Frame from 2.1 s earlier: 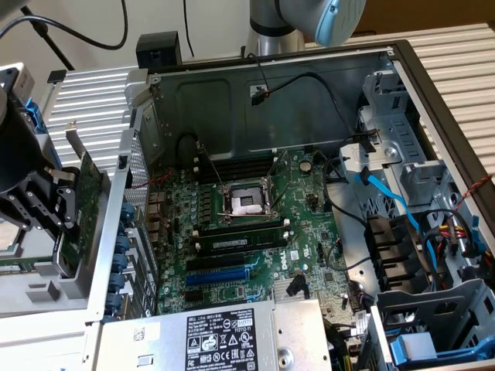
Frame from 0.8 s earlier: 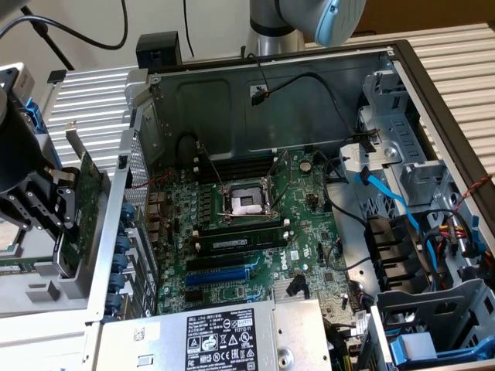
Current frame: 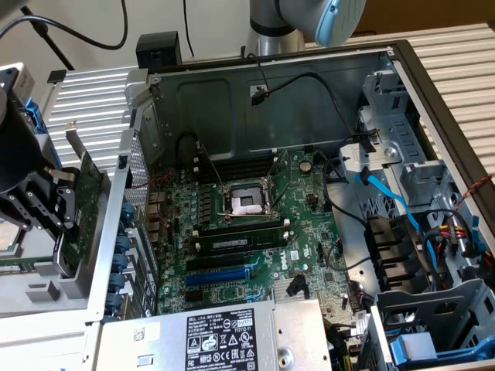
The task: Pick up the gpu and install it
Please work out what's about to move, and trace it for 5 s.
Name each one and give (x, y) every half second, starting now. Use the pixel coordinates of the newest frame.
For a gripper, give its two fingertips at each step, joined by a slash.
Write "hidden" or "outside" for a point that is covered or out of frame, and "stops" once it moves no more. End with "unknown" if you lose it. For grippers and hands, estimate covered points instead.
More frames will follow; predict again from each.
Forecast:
green graphics card: (78, 213) (77, 211) (76, 208) (74, 203) (72, 198) (69, 192) (66, 184) (63, 176) (59, 167) (54, 155) (49, 140)
black two-finger gripper: (64, 243)/(75, 240) (63, 241)/(74, 237) (61, 237)/(73, 234) (59, 233)/(71, 230) (57, 227)/(69, 224) (54, 221)/(66, 218) (51, 214)/(63, 211) (47, 205)/(59, 202) (42, 195)/(54, 192) (36, 181)/(48, 178) (30, 166)/(42, 163)

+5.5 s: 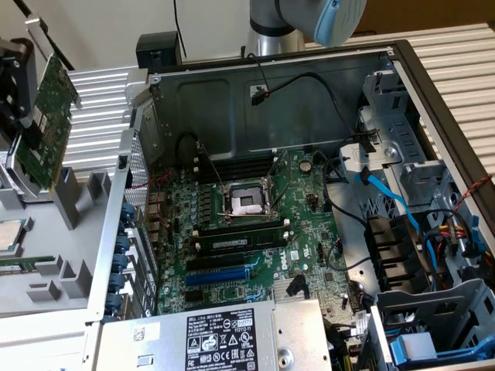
green graphics card: (44, 126) (42, 116) (39, 107) (36, 103) (36, 101) (38, 100) (37, 94) (35, 88) (35, 83) (42, 78) (50, 73)
black two-finger gripper: (24, 150)/(36, 147) (22, 140)/(34, 137) (19, 130)/(32, 127) (16, 126)/(29, 124) (17, 125)/(29, 122) (19, 124)/(32, 121) (18, 118)/(31, 116) (18, 112)/(31, 110) (19, 107)/(32, 105) (28, 103)/(40, 100) (37, 96)/(50, 94)

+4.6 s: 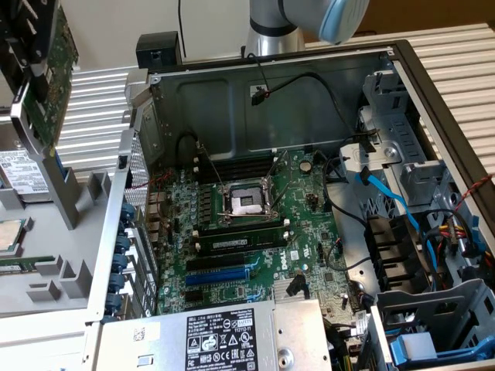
green graphics card: (44, 77) (51, 72) (60, 65) (70, 57) (80, 48) (91, 40) (103, 37) (121, 43) (138, 50) (155, 56) (172, 62)
black two-finger gripper: (30, 101)/(43, 99) (39, 95)/(52, 93) (49, 87)/(62, 84) (59, 76)/(73, 73) (69, 65)/(83, 62) (80, 54)/(94, 51) (93, 49)/(107, 46) (110, 52)/(125, 50) (128, 56)/(144, 55) (146, 60)/(162, 59) (163, 63)/(180, 63)

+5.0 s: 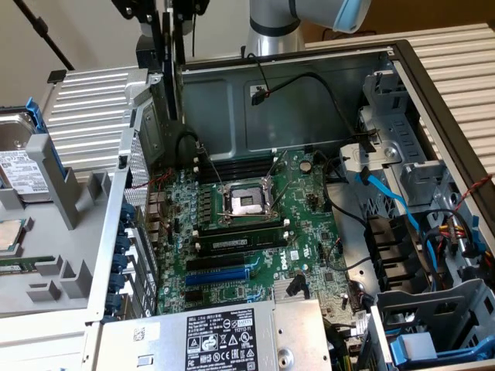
green graphics card: (172, 62) (187, 68) (200, 74) (213, 79) (225, 83) (228, 88) (232, 92) (235, 96) (238, 100) (240, 104) (241, 106)
black two-finger gripper: (163, 63)/(180, 63) (179, 71)/(196, 70) (190, 76)/(207, 74) (203, 80)/(220, 79) (216, 85)/(234, 83) (219, 91)/(237, 89) (223, 96)/(240, 95) (226, 102)/(244, 100) (230, 107)/(247, 106) (232, 111)/(249, 110) (232, 114)/(249, 112)

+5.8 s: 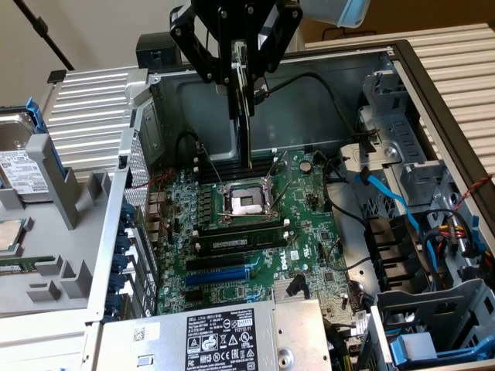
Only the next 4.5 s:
green graphics card: (242, 111) (242, 111) (242, 111) (241, 111) (240, 109) (240, 107) (239, 105) (238, 103) (237, 101) (236, 99)
black two-finger gripper: (234, 119)/(251, 117) (234, 119)/(251, 117) (233, 119)/(251, 117) (233, 120)/(251, 116) (233, 119)/(251, 115) (234, 118)/(251, 113) (234, 117)/(251, 111) (235, 116)/(252, 110) stops

